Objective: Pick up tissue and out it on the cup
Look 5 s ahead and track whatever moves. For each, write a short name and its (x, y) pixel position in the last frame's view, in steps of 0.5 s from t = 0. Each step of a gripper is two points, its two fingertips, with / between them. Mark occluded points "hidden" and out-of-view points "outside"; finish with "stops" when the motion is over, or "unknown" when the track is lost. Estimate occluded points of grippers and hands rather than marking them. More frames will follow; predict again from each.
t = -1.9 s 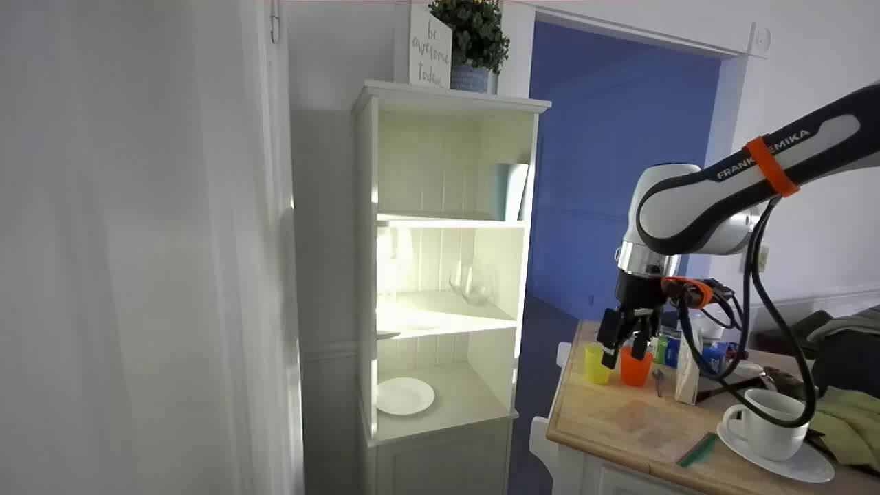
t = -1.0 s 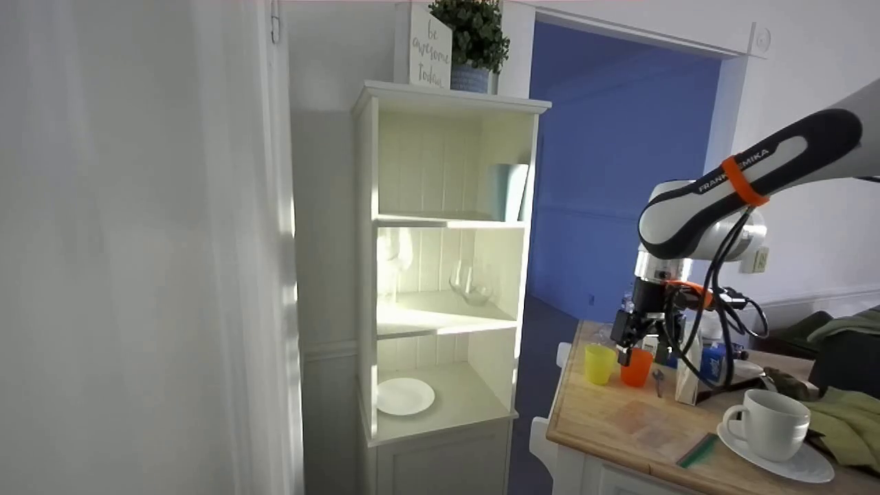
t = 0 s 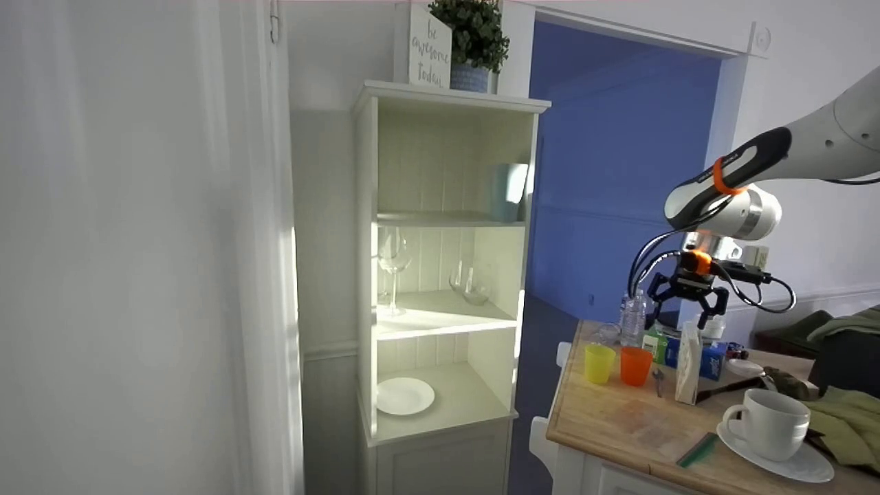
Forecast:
gripper: (700, 328)/(658, 318) (693, 321)/(653, 310) (704, 314)/(662, 309) (704, 309)/(663, 312) (697, 317)/(658, 322) (686, 334)/(666, 336) (687, 336)/(669, 338) (688, 336)/(671, 337) (689, 336)/(676, 337) stops

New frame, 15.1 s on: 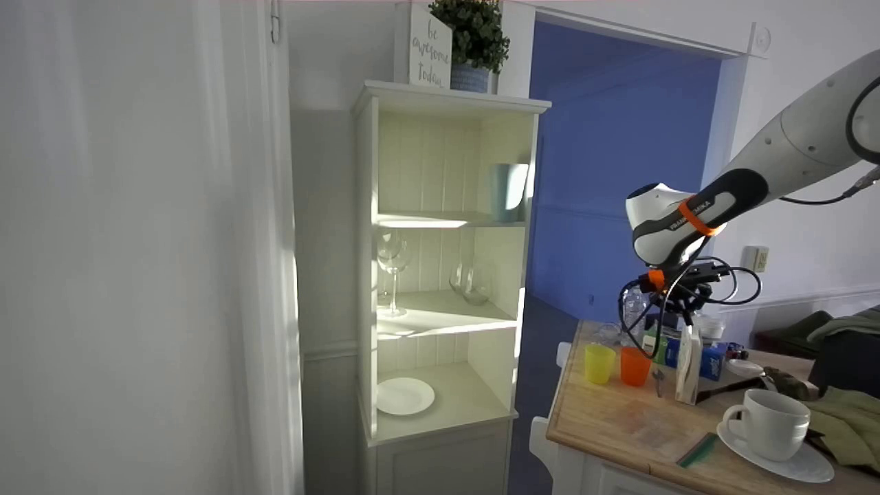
white tissue: (689, 359) (689, 355) (690, 348) (691, 343) (693, 331) (696, 316) (701, 305) (719, 289) (725, 299) (755, 323) (804, 345)
gripper: (690, 322)/(689, 322) (690, 318)/(690, 318) (695, 304)/(694, 304) (697, 301)/(697, 301) (701, 285)/(701, 285) (705, 269)/(704, 269) (711, 260)/(711, 260) (727, 244)/(727, 244) (730, 253)/(729, 253) (776, 280)/(776, 280) (826, 295)/(826, 296)

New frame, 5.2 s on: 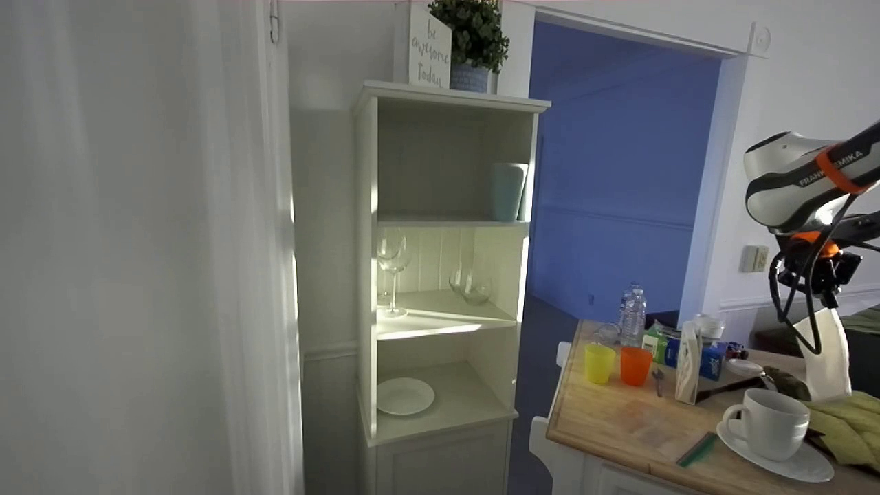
white tissue: (824, 353) (815, 365) (810, 370) (806, 374) (802, 375) (798, 384) (790, 396) (783, 408) (777, 417) (772, 413) (759, 407)
gripper: (831, 305)/(831, 305) (825, 316)/(825, 317) (804, 313)/(803, 313) (796, 320)/(796, 320) (796, 320)/(796, 321) (782, 329)/(782, 329) (774, 347)/(774, 347) (758, 357)/(757, 357) (777, 361)/(777, 361) (759, 354)/(759, 354) (745, 351)/(744, 351)

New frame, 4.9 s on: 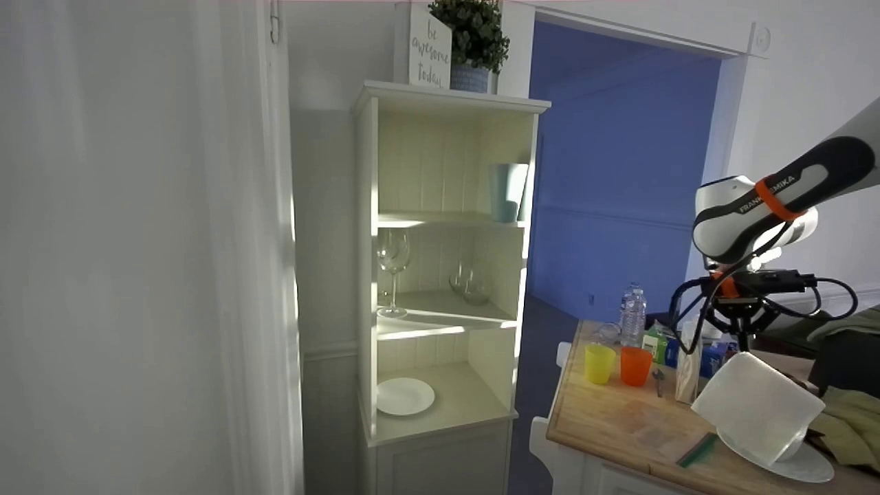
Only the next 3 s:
white tissue: (758, 406) (763, 411) (771, 409) (780, 407) stops
gripper: (744, 349)/(744, 349) (764, 361)/(764, 361) (799, 373)/(798, 373) (804, 377)/(804, 377) (798, 376)/(797, 376) (800, 380)/(799, 380) (808, 379)/(792, 379)

